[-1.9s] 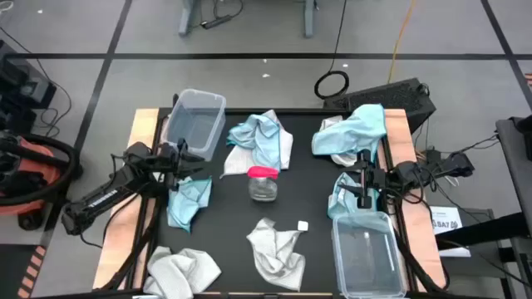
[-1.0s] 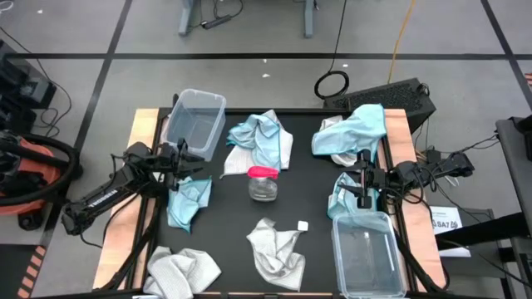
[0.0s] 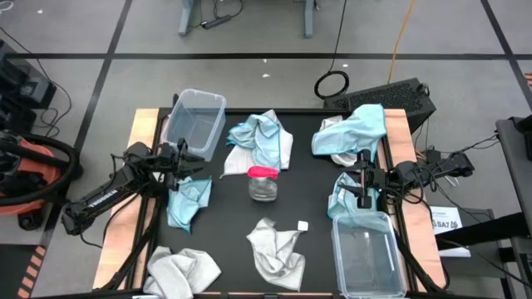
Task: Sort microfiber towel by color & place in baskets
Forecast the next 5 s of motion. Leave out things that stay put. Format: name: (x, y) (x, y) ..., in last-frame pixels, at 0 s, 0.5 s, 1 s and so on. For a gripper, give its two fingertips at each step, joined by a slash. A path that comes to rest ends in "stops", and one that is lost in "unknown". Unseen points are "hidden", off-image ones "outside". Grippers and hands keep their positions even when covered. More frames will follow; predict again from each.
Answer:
robot's right gripper: (337, 185)/(337, 171) (337, 185)/(337, 171) (337, 185)/(337, 171) (337, 185)/(337, 171) (337, 185)/(337, 171) (337, 185)/(337, 171) (337, 185)/(337, 171) (337, 185)/(337, 171) (337, 185)/(337, 171) (338, 185)/(337, 171) (355, 176)/(353, 161)

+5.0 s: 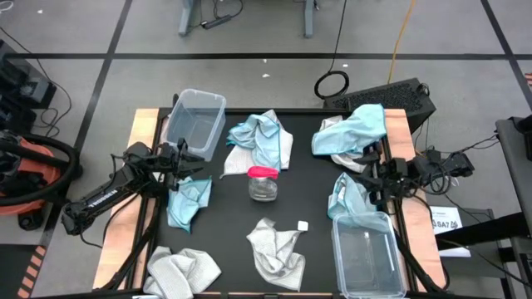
light blue microfiber towel: (355, 202) (355, 202) (355, 202) (355, 202) (355, 202) (355, 202) (355, 202) (355, 202) (353, 200) (346, 190) (337, 185)
robot's right gripper: (355, 176)/(353, 161) (354, 164)/(354, 149) (337, 161)/(340, 146) (348, 172)/(348, 160) (347, 179)/(347, 167) (345, 181)/(345, 169) (345, 183)/(346, 171) (346, 181)/(347, 175) (346, 174)/(346, 174) (335, 166)/(335, 166) (335, 160)/(335, 160)

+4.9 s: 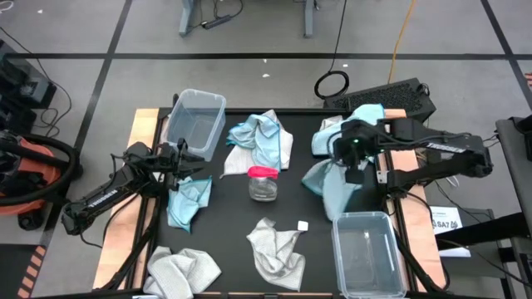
light blue microfiber towel: (335, 184) (344, 187) (353, 190) (357, 196) (352, 205) (343, 204) (343, 204) (343, 204) (342, 204) (340, 202) (335, 196)
robot's right gripper: (333, 160)/(333, 160) (344, 163)/(344, 163) (372, 165)/(372, 165) (378, 174)/(378, 174) (363, 182)/(363, 182) (352, 193)/(352, 193) (343, 196)/(341, 185) (337, 197)/(336, 183) (335, 203)/(334, 187) (334, 198)/(334, 193) (326, 189)/(326, 189)

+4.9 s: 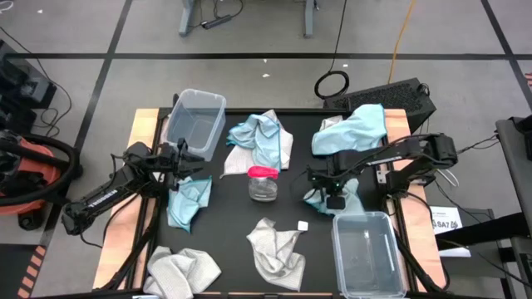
light blue microfiber towel: (336, 198) (333, 187) (335, 182) (349, 200) (363, 217) (369, 232) (365, 244) (362, 251) (359, 256) stops
robot's right gripper: (330, 192)/(330, 191) (318, 178)/(318, 178) (343, 176)/(343, 175) (380, 191)/(379, 190) (375, 211)/(374, 210) (373, 232)/(371, 231) (375, 247)/(374, 246) (371, 257)/(369, 255) (374, 268)/(364, 261) (378, 268)/(364, 259) (374, 254)/(361, 243)

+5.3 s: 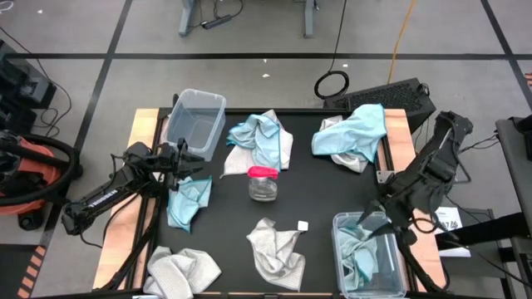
robot's left gripper: (205, 160)/(203, 169) (205, 160)/(203, 169) (205, 160)/(203, 169) (202, 154)/(201, 162) (201, 151)/(200, 158) (201, 151)/(200, 158) (201, 147)/(199, 154) (198, 144)/(197, 151) (199, 154)/(196, 164) (210, 165)/(205, 178) (220, 176)/(214, 190)
robot's right gripper: (368, 238)/(358, 225) (351, 192)/(350, 177) (348, 161)/(352, 147) (335, 186)/(334, 170) (307, 203)/(304, 188) (296, 222)/(291, 209) (283, 234)/(278, 222) (273, 240)/(268, 228) (268, 249)/(262, 238) (277, 258)/(266, 241) (280, 258)/(268, 241)

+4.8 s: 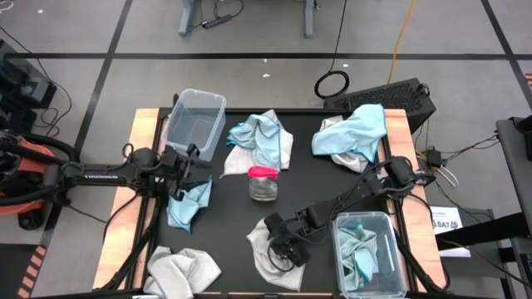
light blue microfiber towel: (357, 256) (357, 256) (357, 256) (357, 256) (357, 256) (357, 256) (357, 256) (357, 257) (356, 264) (361, 268) (358, 271)
white microfiber towel: (277, 254) (277, 251) (278, 247) (293, 238) (313, 228) (338, 227) (363, 225) (357, 234) (357, 245) (356, 253) (354, 256)
robot's left gripper: (214, 169)/(209, 183) (228, 186)/(222, 201) (235, 194)/(228, 209) (232, 201)/(225, 218) (230, 209)/(222, 225) (232, 208)/(225, 224) (234, 202)/(228, 219) (235, 199)/(230, 216) stops
robot's right gripper: (280, 258)/(268, 240) (277, 253)/(269, 241) (277, 241)/(276, 240) (284, 231)/(283, 230) (321, 216)/(320, 215) (355, 212)/(354, 211) (374, 214)/(373, 213) (370, 226)/(370, 225) (358, 250)/(358, 249) (351, 254)/(349, 251) (350, 259)/(348, 254)

